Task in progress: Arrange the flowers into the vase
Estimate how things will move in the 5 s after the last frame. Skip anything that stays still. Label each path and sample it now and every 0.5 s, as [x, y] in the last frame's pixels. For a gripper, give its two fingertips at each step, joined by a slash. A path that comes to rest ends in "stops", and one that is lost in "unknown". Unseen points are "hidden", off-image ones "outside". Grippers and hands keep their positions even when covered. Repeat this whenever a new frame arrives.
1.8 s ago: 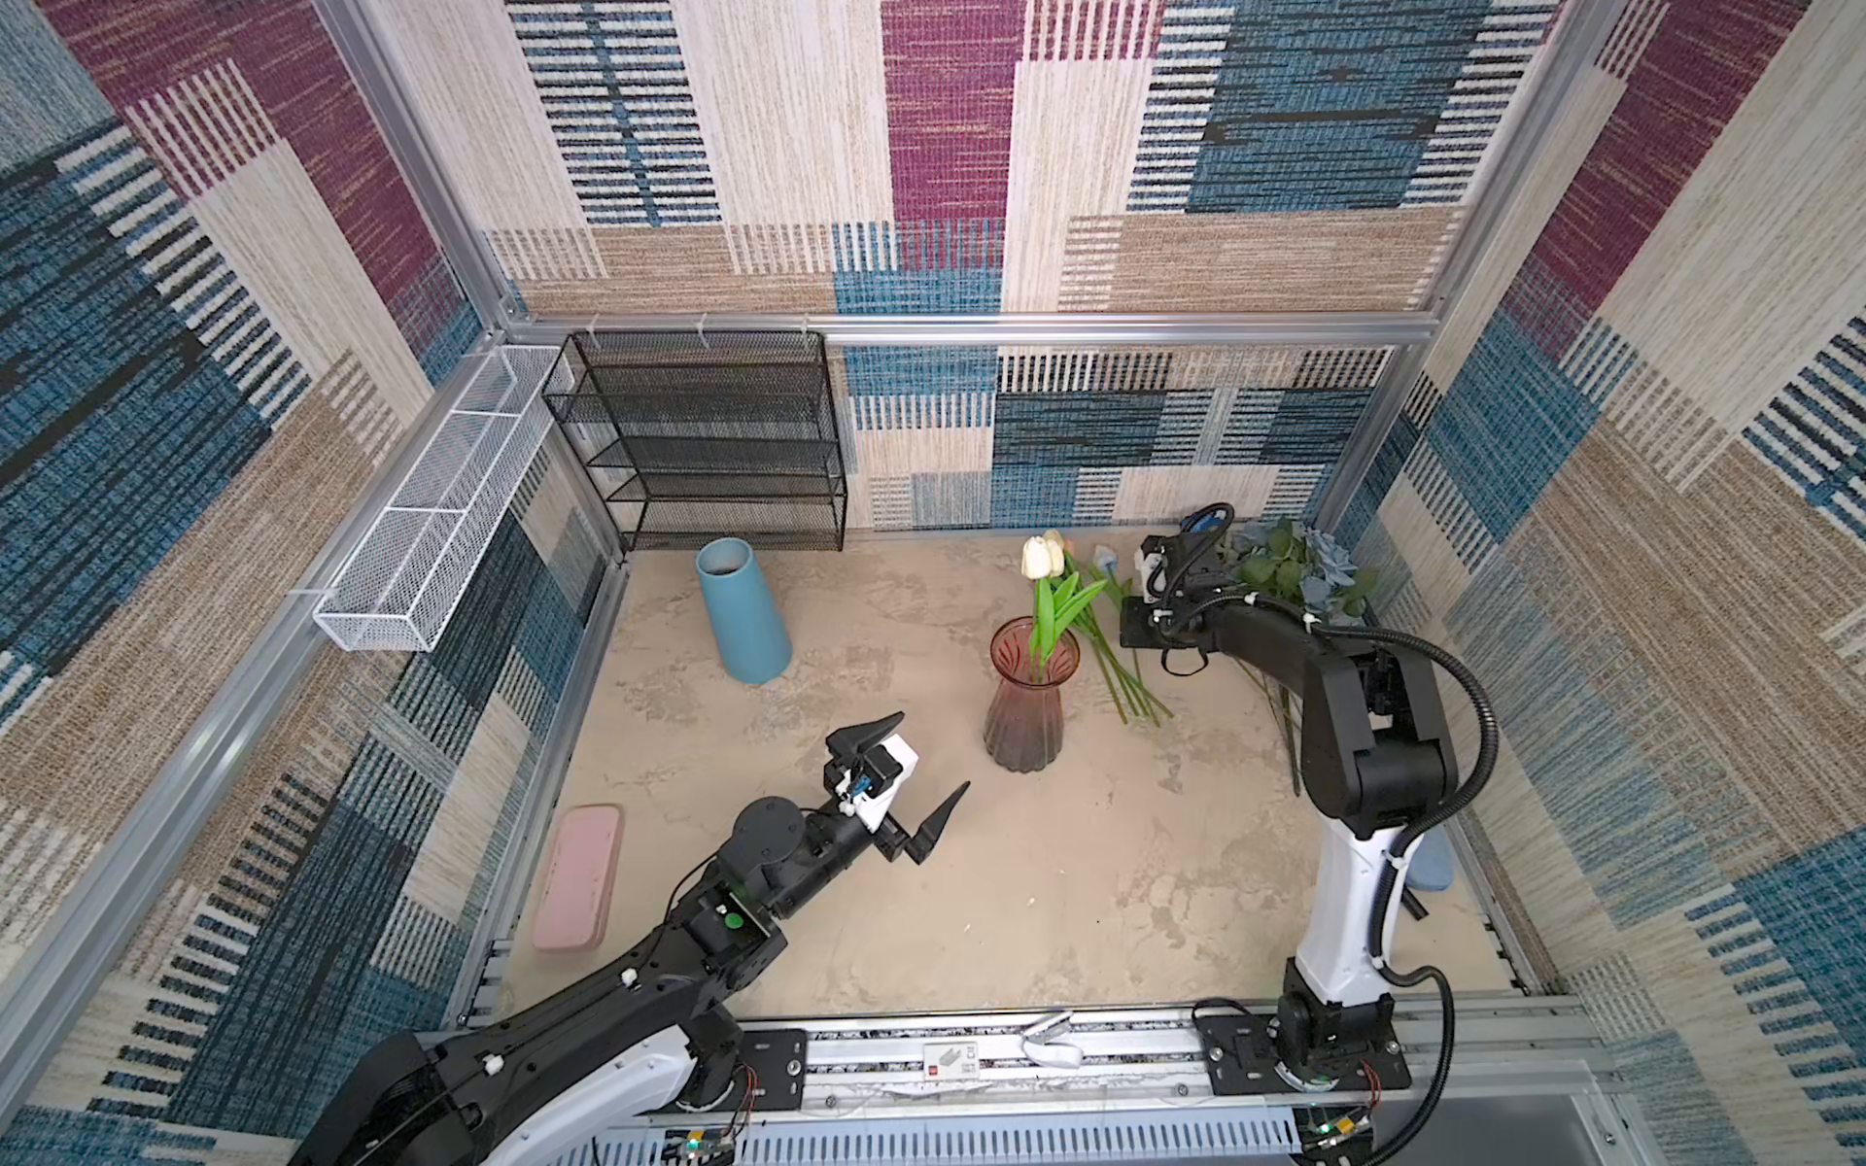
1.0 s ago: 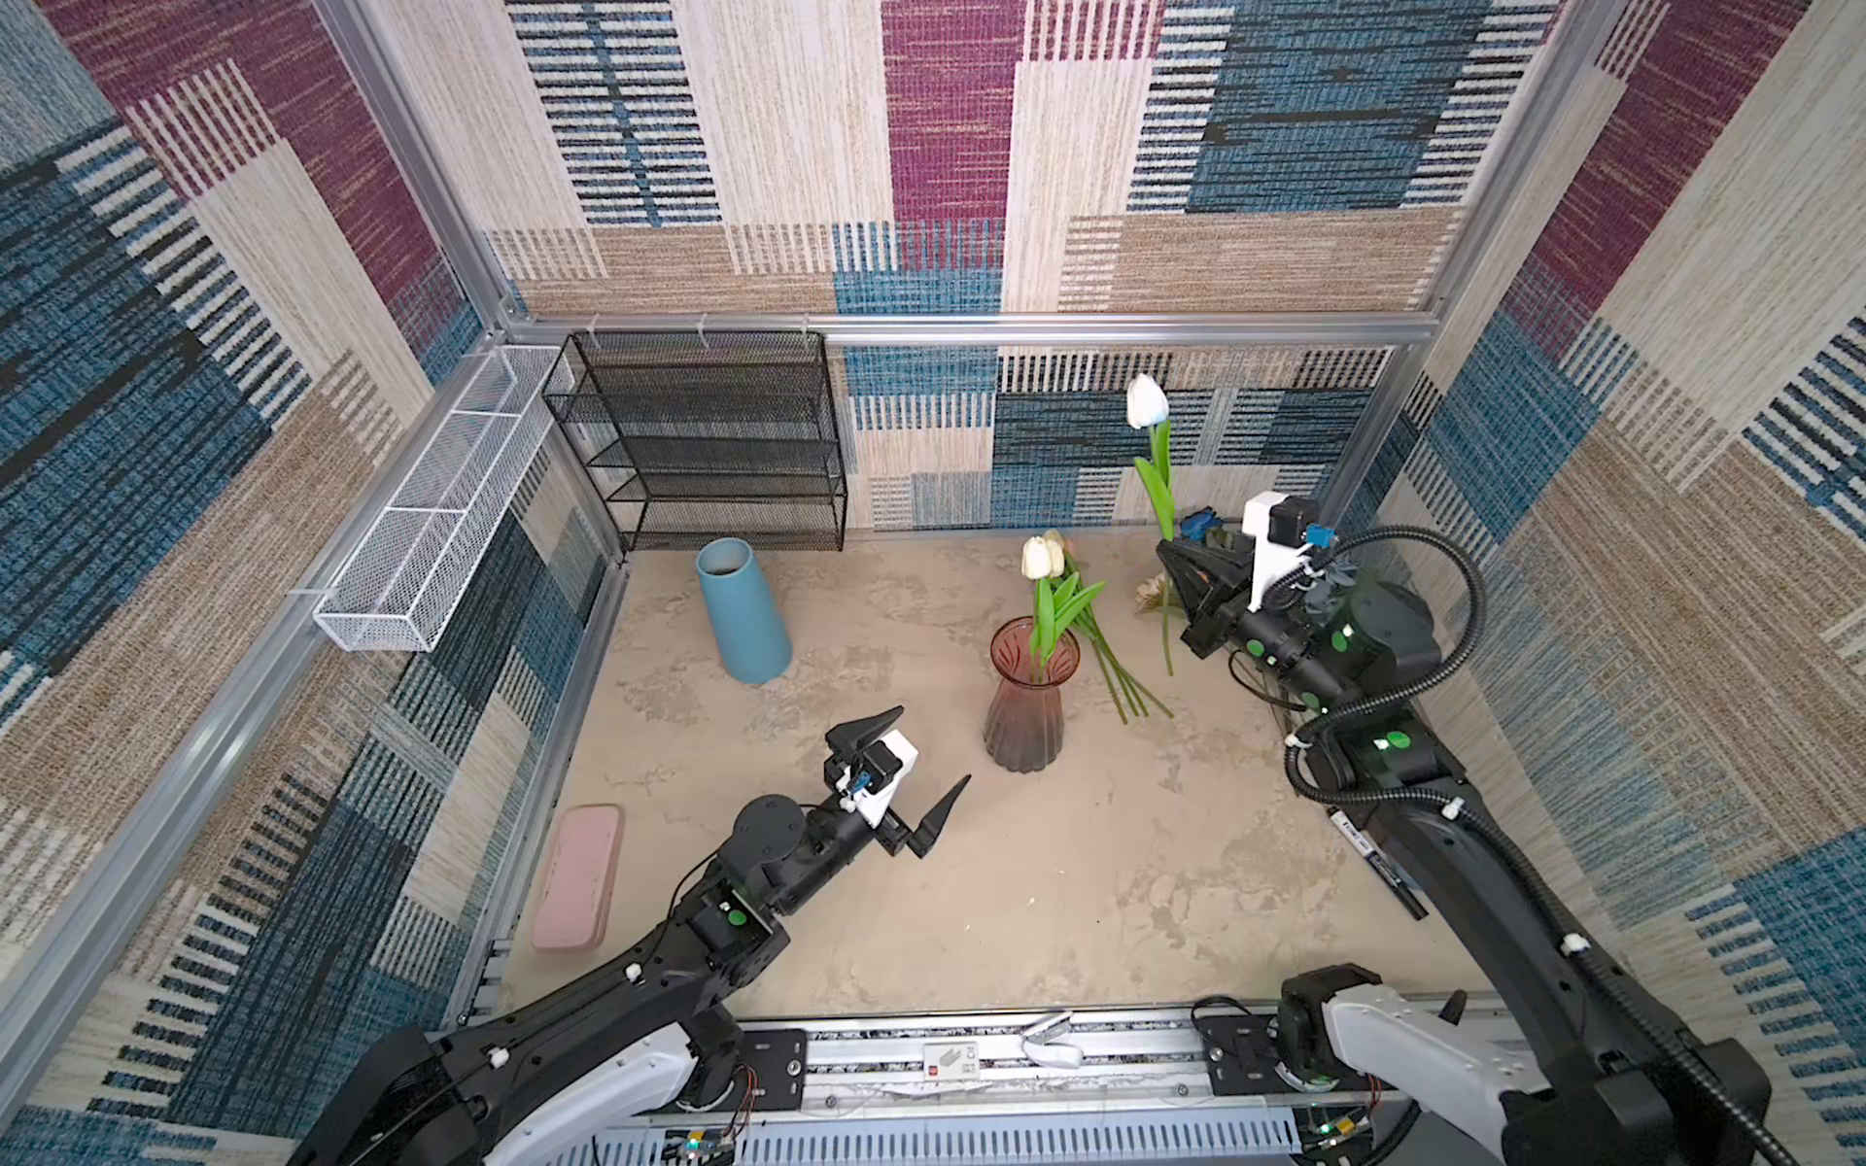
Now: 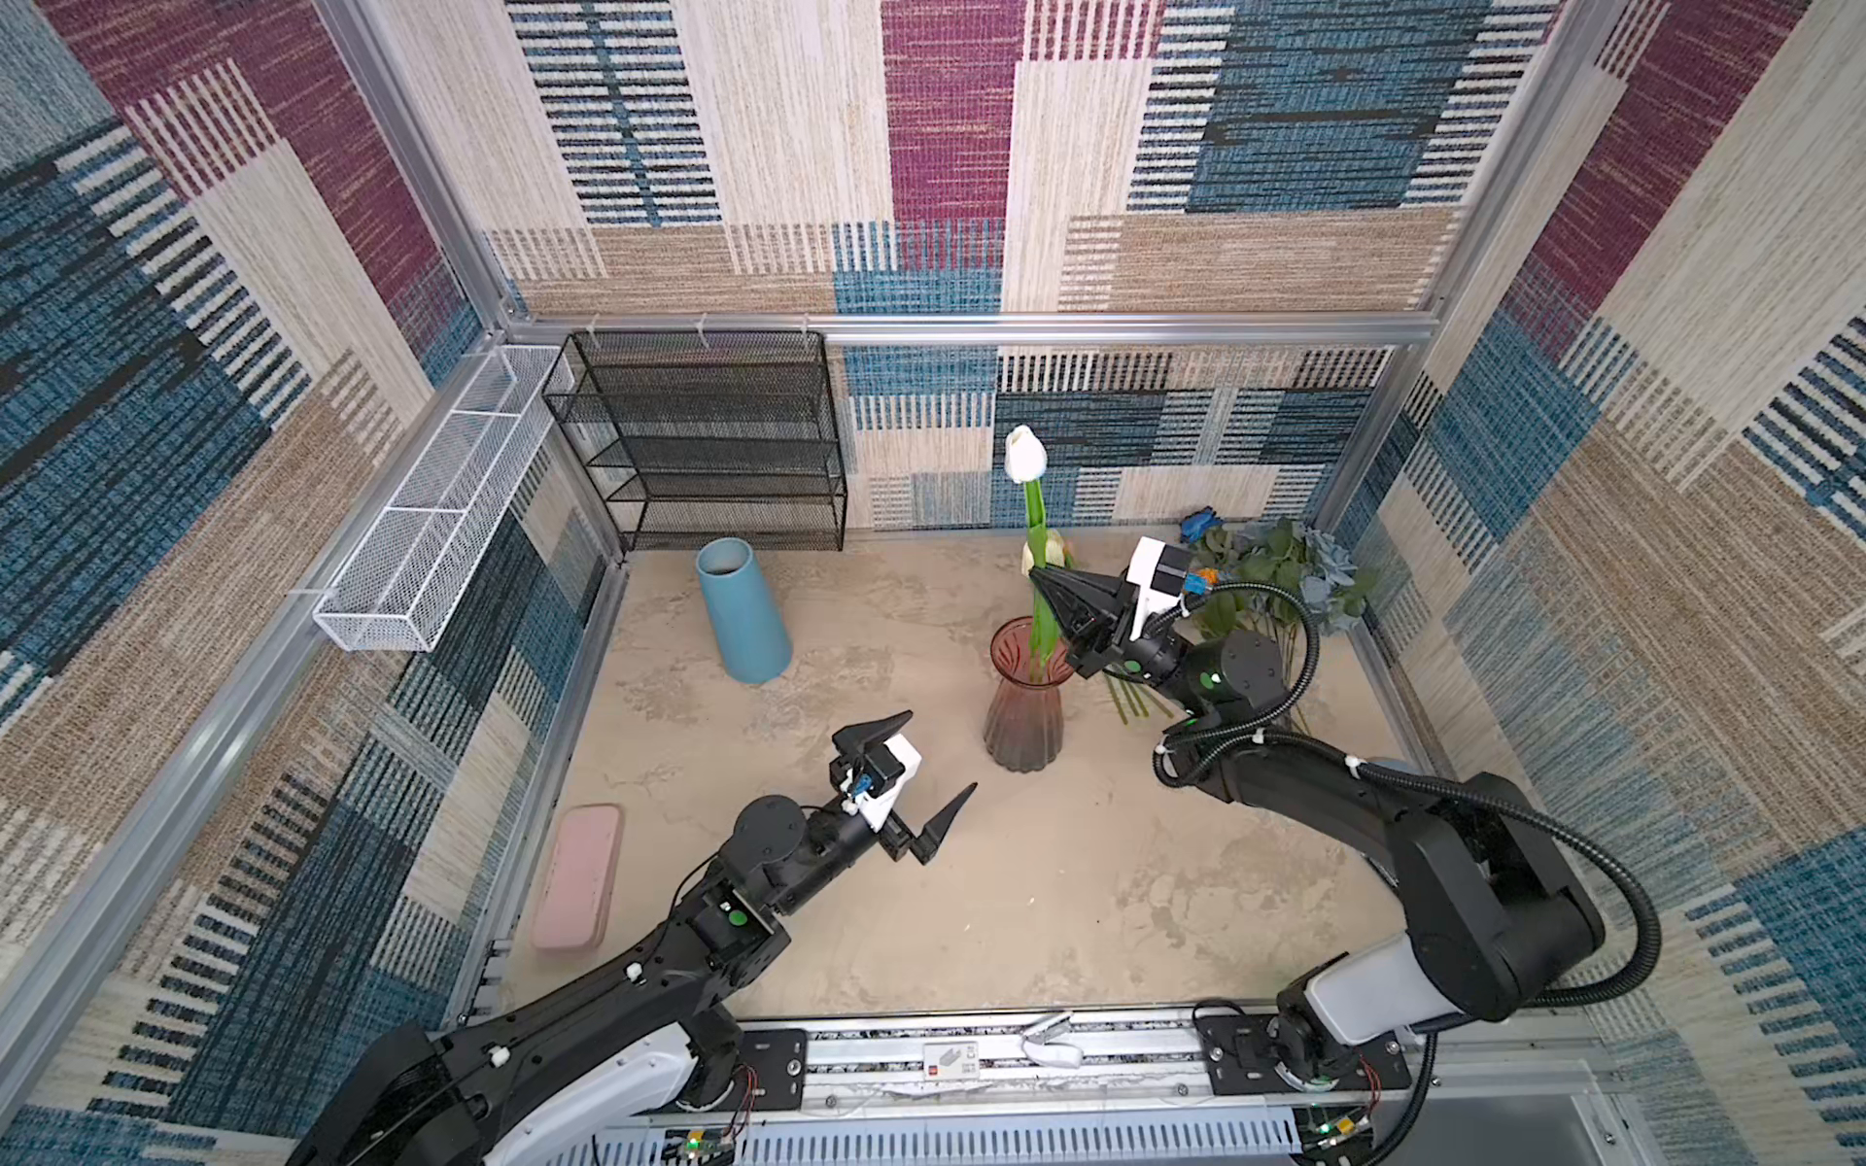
white tulip: [1038, 539] [1025, 579] [1011, 618] [1003, 641] stops
robot's right gripper: [1034, 570]/[1036, 567] [1023, 600]/[1025, 597] [1045, 604]/[1066, 583] [1142, 551]/[1170, 545] [1103, 640]/[1126, 640] [1089, 641]/[1103, 639] [1089, 643]/[1098, 640] [1088, 632]/[1090, 631] [1088, 617]/[1096, 616] [1088, 639]/[1101, 637] [1069, 663]/[1089, 658]

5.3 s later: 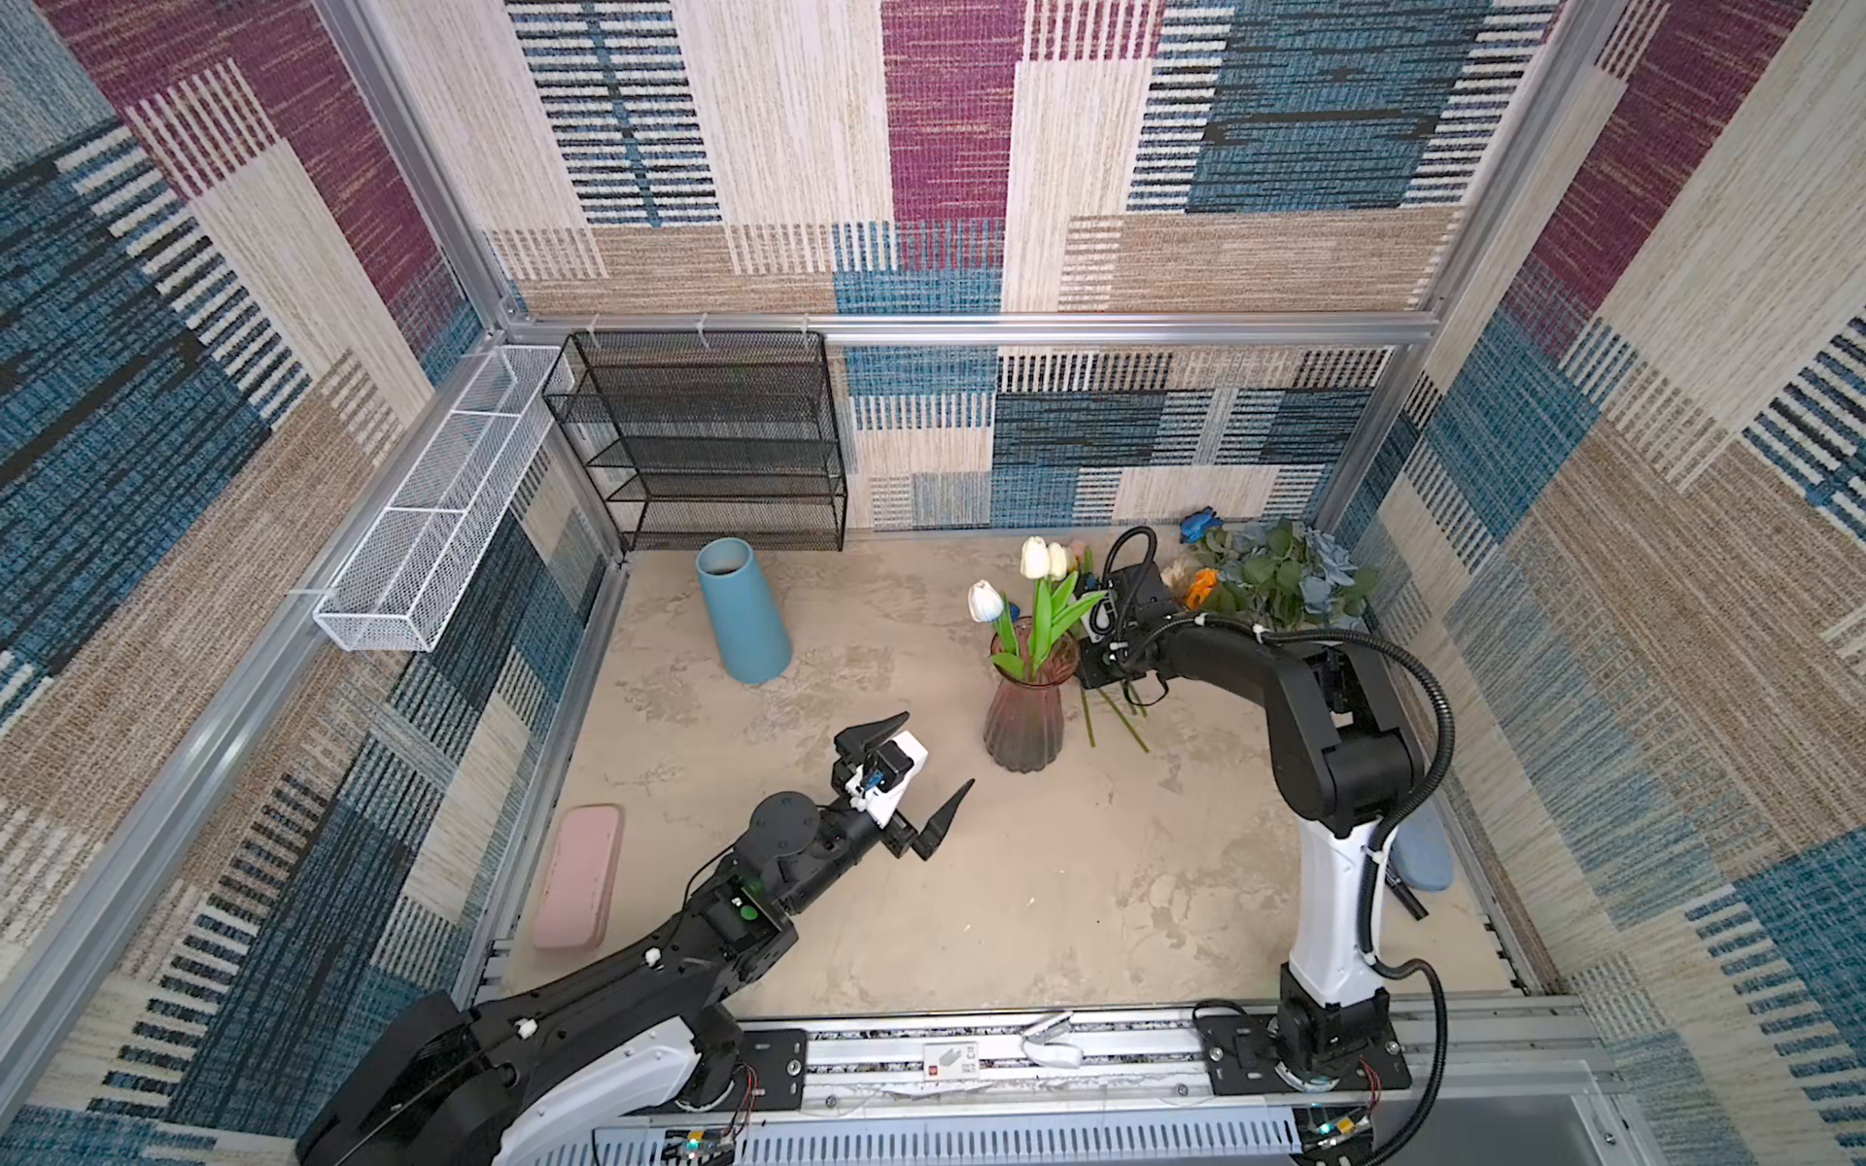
blue tulip: [1073, 662] [1078, 642] [1079, 638] [1090, 612] [1140, 507] [1062, 534] [1034, 554] [1018, 571] [1007, 636] [1003, 662] [1003, 662]
robot's right gripper: [1071, 668]/[1082, 664] [1078, 655]/[1082, 653] [1082, 646]/[1085, 645] [1095, 615]/[1096, 615] [1145, 535]/[1147, 535] [1067, 555]/[1068, 553] [1038, 548]/[1039, 546] [1024, 587]/[1026, 586] [1041, 604]/[1059, 581] [1146, 522]/[1188, 509] [1108, 633]/[1127, 635]

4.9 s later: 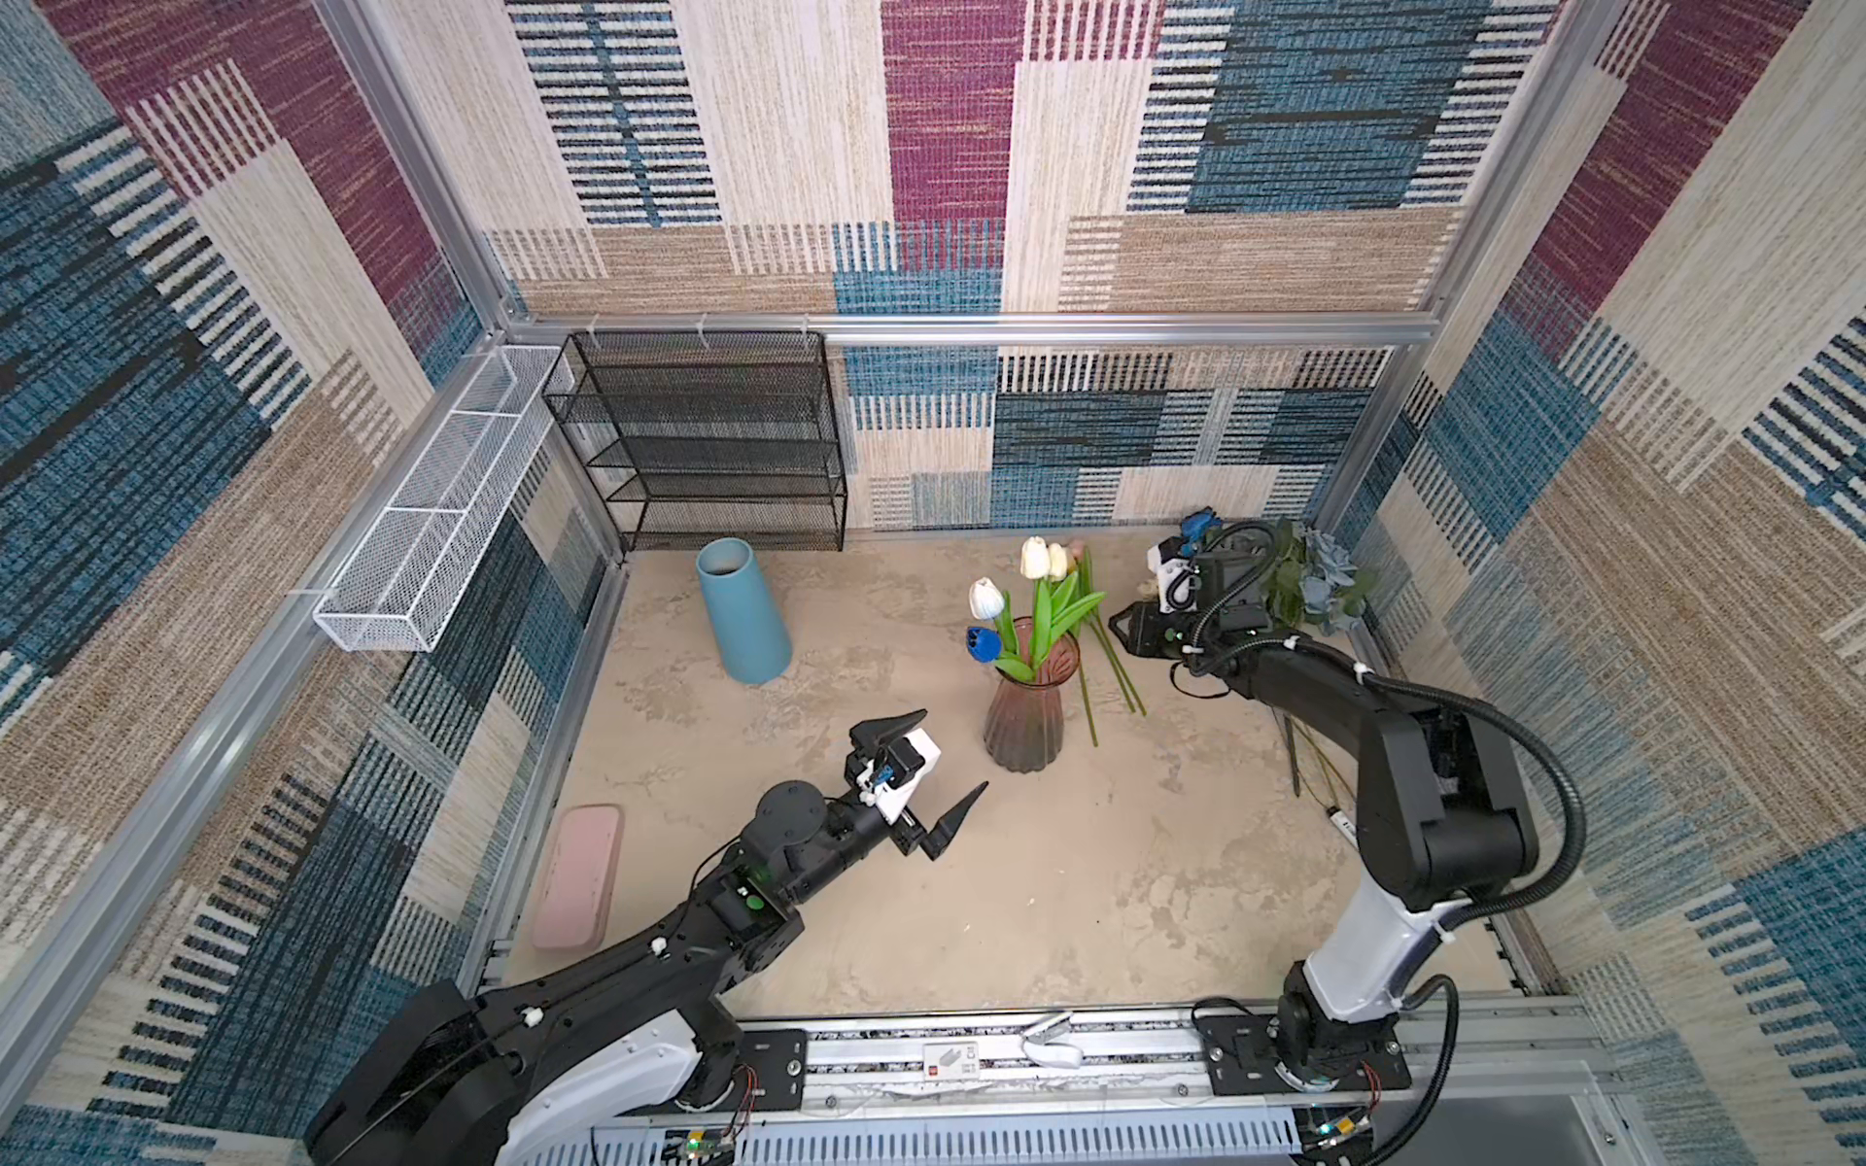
yellow tulip: [1076, 647] [1076, 647] [1079, 635] [1085, 615] [1152, 516] [1157, 519] [1085, 533] [1038, 561] [1026, 627] stops
robot's right gripper: [1111, 622]/[1130, 624] [1070, 649]/[1092, 650] [1067, 647]/[1077, 647] [1081, 624]/[1082, 624] [1143, 552]/[1145, 552] [1134, 559]/[1136, 557] [1061, 556]/[1062, 554] [1034, 590]/[1035, 588] [1042, 607]/[1058, 582] [1087, 602]/[1120, 565] [1121, 563]/[1141, 563]

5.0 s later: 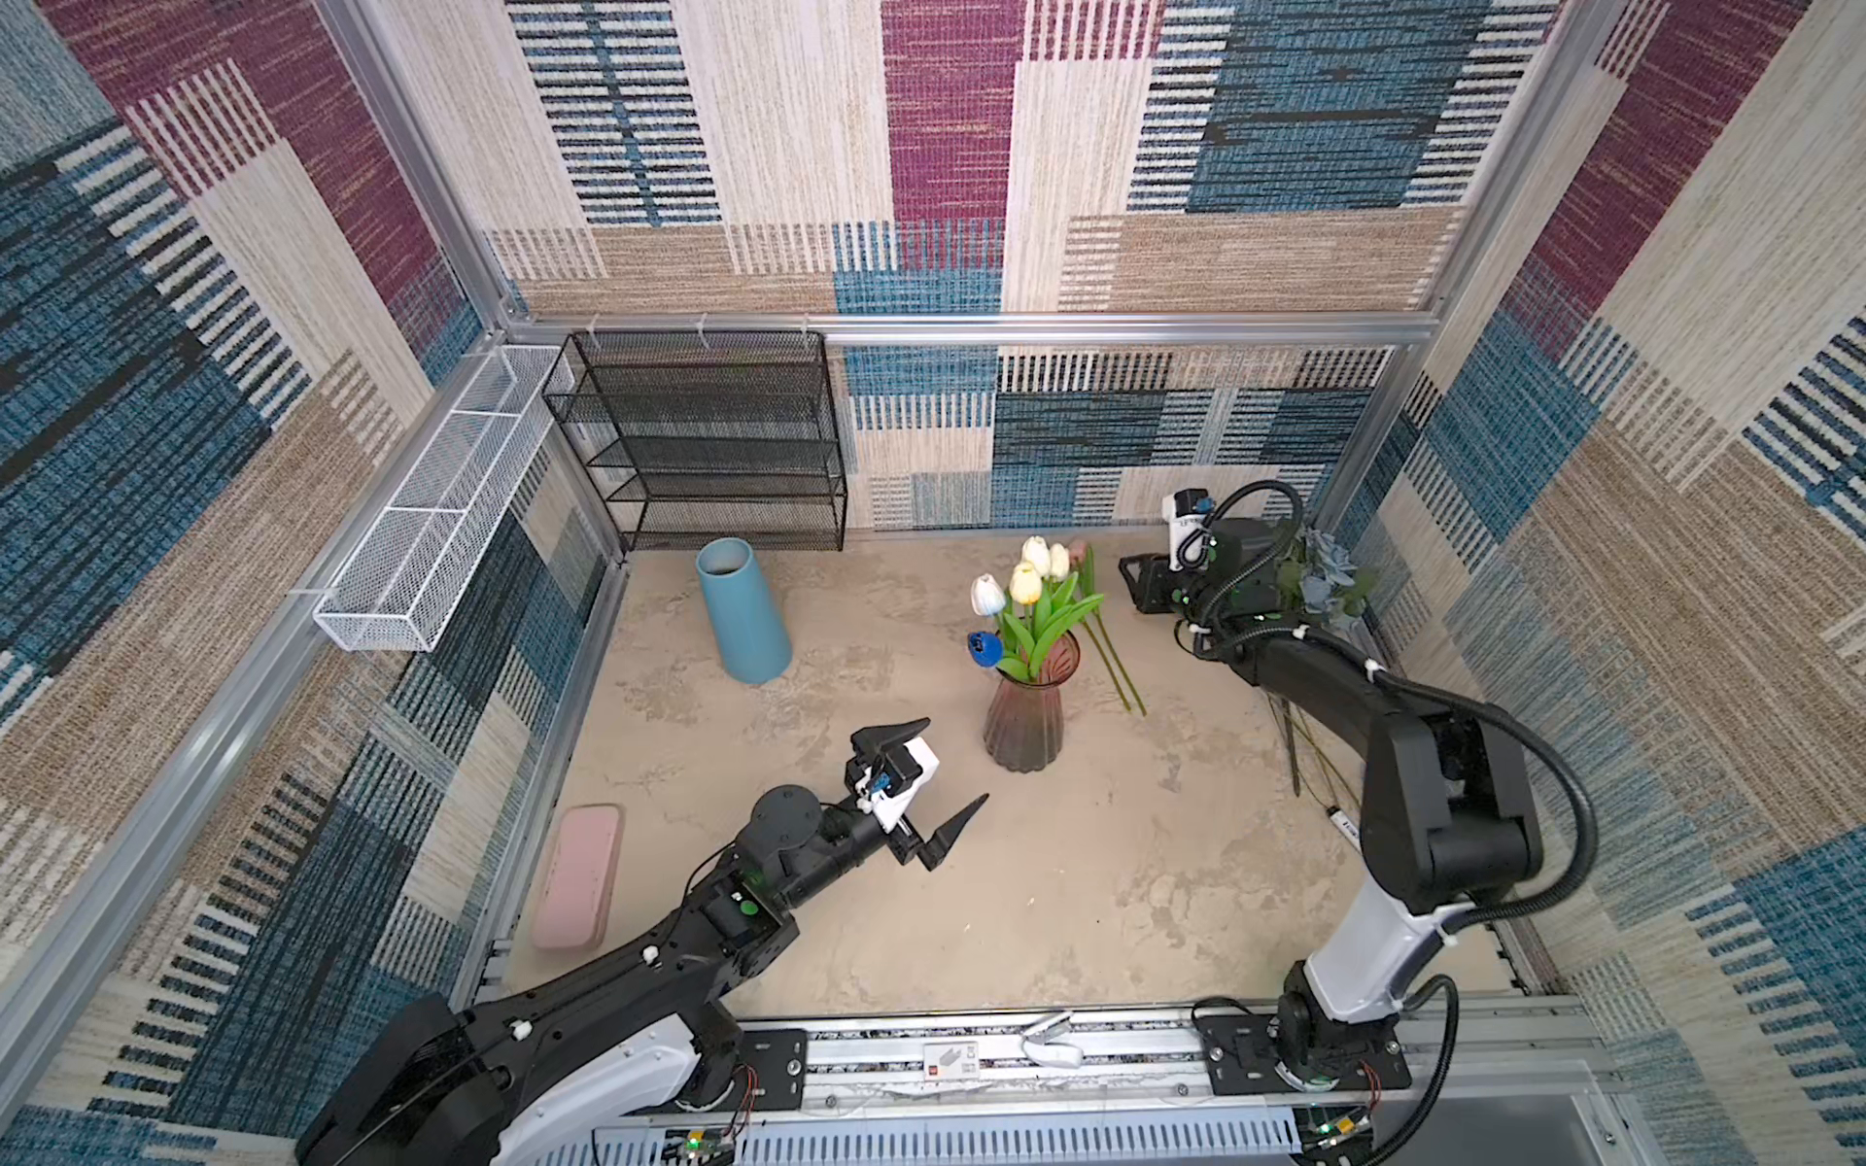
pink tulip: [1096, 615] [1096, 615] [1100, 615] [1115, 595] [1137, 546] [1139, 523] [1072, 540] [1032, 563] [1024, 618] [1023, 641] [1023, 641]
robot's right gripper: [1121, 563]/[1141, 563] [1099, 616]/[1121, 615] [1097, 624]/[1109, 623] [1110, 624]/[1111, 624] [1140, 560]/[1142, 560] [1129, 577]/[1130, 575] [1060, 582]/[1061, 580] [1026, 596]/[1027, 594] [1029, 630]/[1048, 600] [1100, 622]/[1145, 575] [1107, 571]/[1135, 571]

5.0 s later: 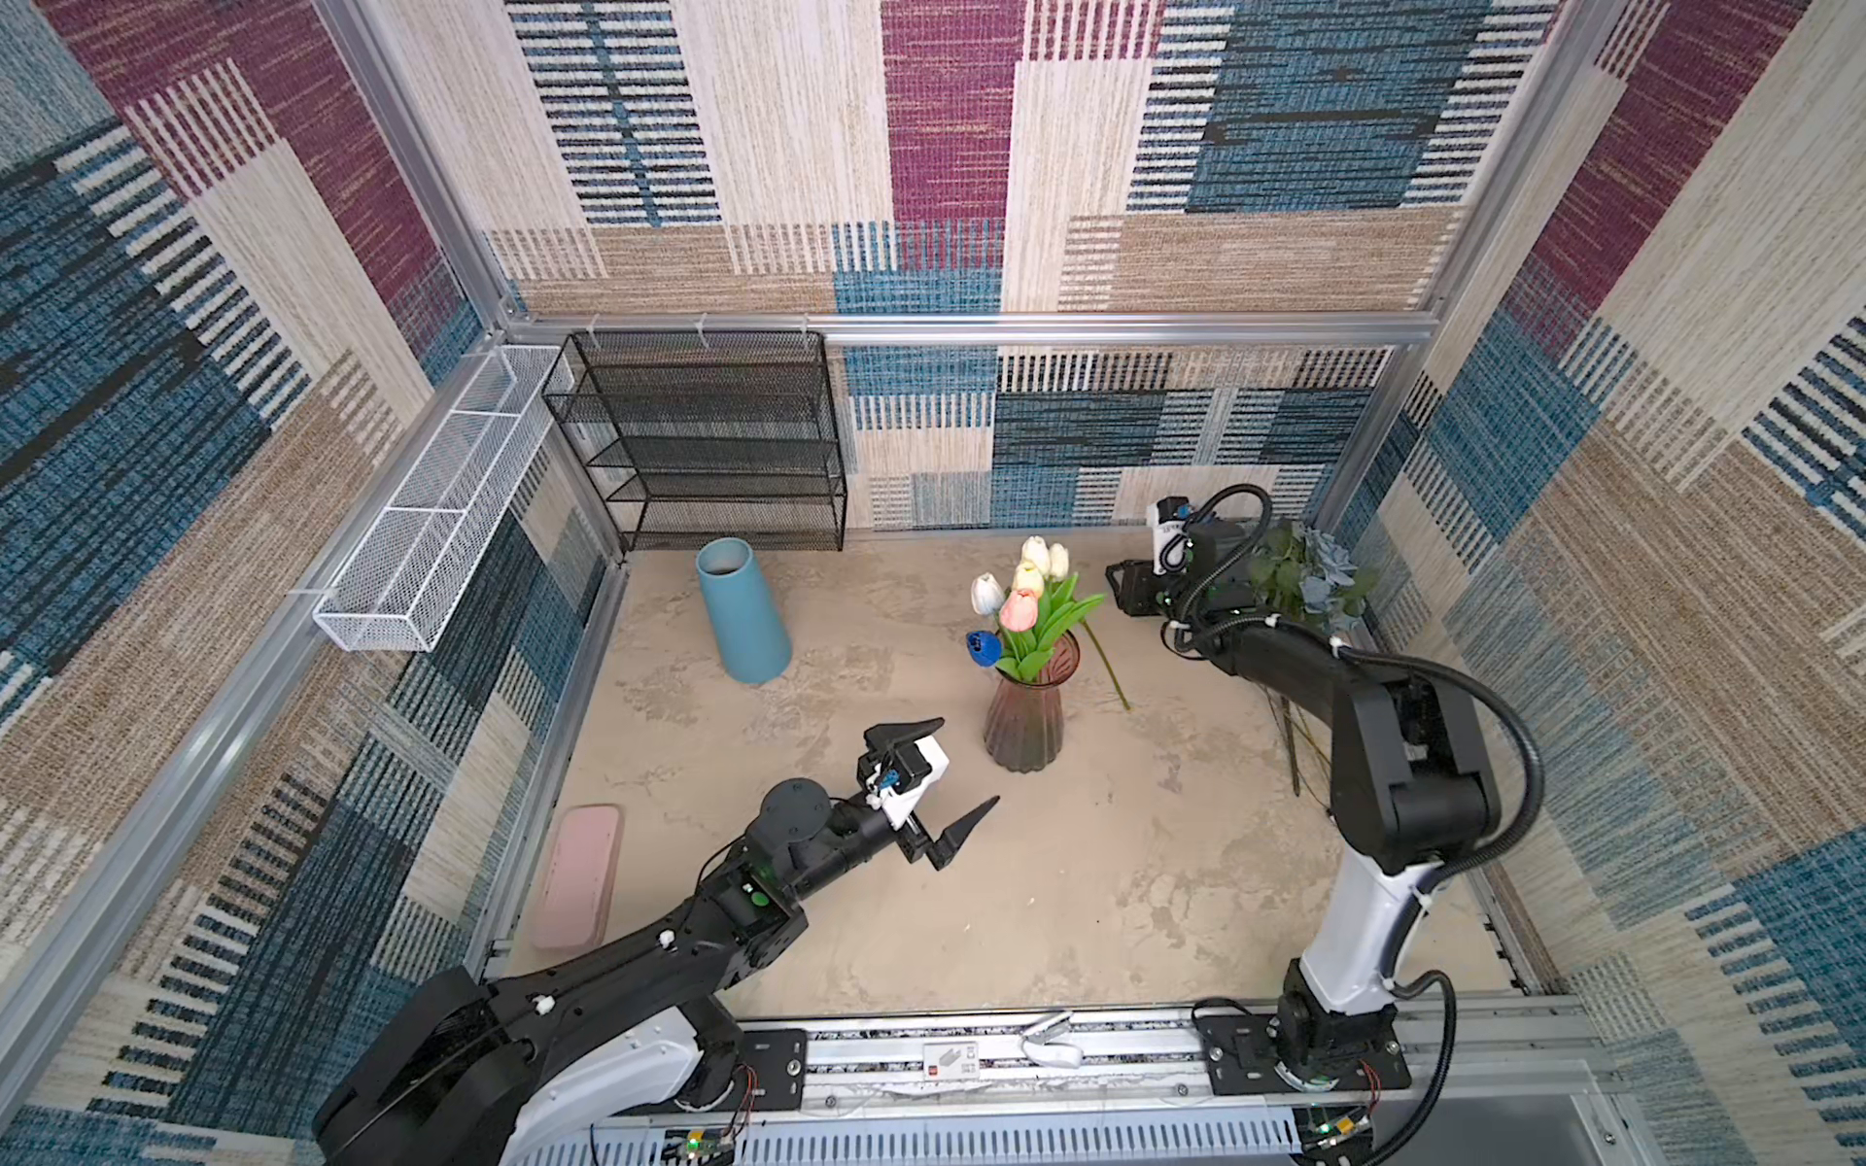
blue tulip: [1088, 630] [1089, 628] [1094, 610] [1109, 554] [1141, 499] [1081, 528] [1062, 521] [1052, 522] [1047, 571] [1047, 632] [1050, 629]
robot's right gripper: [1107, 571]/[1135, 571] [1078, 623]/[1102, 620] [1089, 614]/[1090, 614] [1119, 551]/[1121, 551] [1138, 545]/[1139, 544] [1078, 569]/[1079, 567] [1061, 555]/[1062, 554] [1052, 543]/[1053, 541] [1050, 597]/[1053, 592] [1078, 619]/[1104, 581] [1085, 709]/[1124, 667]

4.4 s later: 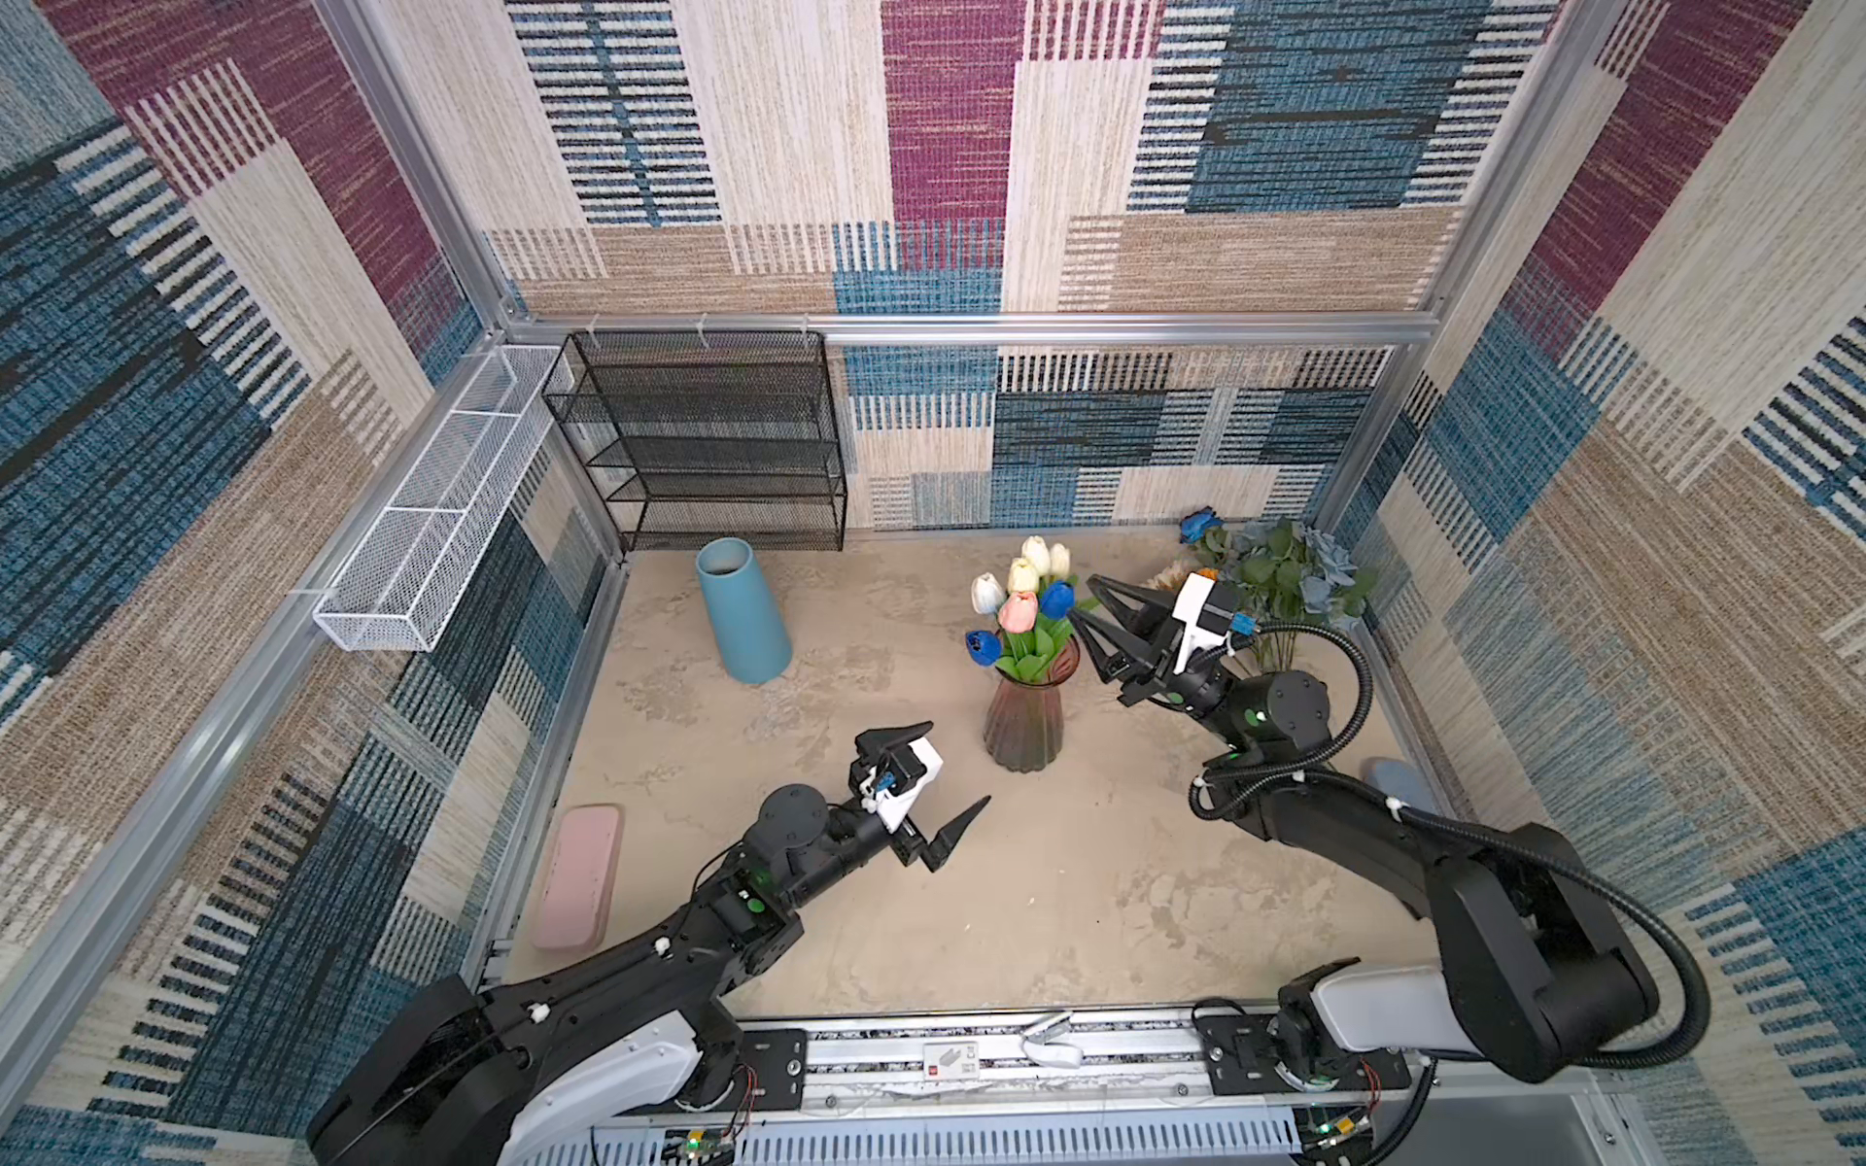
white tulip: [1003, 635] [1003, 635] [1003, 635] [999, 630] [978, 603] [944, 502] [917, 467] [910, 452] stops
blue tulip: [1003, 665] [1003, 665] [1003, 665] [999, 659] [980, 632] [941, 528] [914, 492] [901, 469] stops
yellow tulip: [1026, 621] [1026, 621] [1026, 621] [1023, 616] [1006, 593] [963, 491] [929, 457] [921, 437] stops
pink tulip: [1023, 641] [1023, 641] [1023, 641] [1019, 637] [996, 614] [963, 511] [928, 477] [918, 455] stops
blue tulip: [1047, 633] [1050, 629] [1053, 626] [1051, 618] [1030, 591] [986, 505] [952, 469] [942, 449] stops
red ribbed glass vase: [1026, 694] [1026, 696] [1026, 698] [1022, 694] [1001, 667] [965, 566] [941, 532] stops
white tulip: [1041, 600] [1041, 600] [1041, 600] [1037, 595] [1018, 571] [981, 477] [950, 447] stops
cream tulip: [1055, 603] [1055, 603] [1055, 603] [1052, 599] [1038, 578] [998, 485] [967, 454] stops
robot's left gripper: [933, 727]/[987, 798] [937, 725]/[991, 795] [932, 720]/[988, 789] [926, 723]/[982, 792] [910, 726]/[971, 791] [866, 728]/[935, 784] [818, 728]/[894, 770] [804, 713]/[882, 747] [671, 670]/[750, 659] [689, 572]/[763, 571] [703, 561]/[765, 562]
robot's right gripper: [1072, 610]/[1090, 580] [1093, 690]/[1133, 645] [1042, 713]/[1082, 667] [1007, 689]/[1044, 646] [997, 671]/[1021, 640] [939, 537]/[964, 508] [917, 511]/[949, 477] [921, 525]/[960, 484] [985, 564]/[1031, 516] [1019, 644]/[1066, 580] [1044, 666]/[1094, 596]

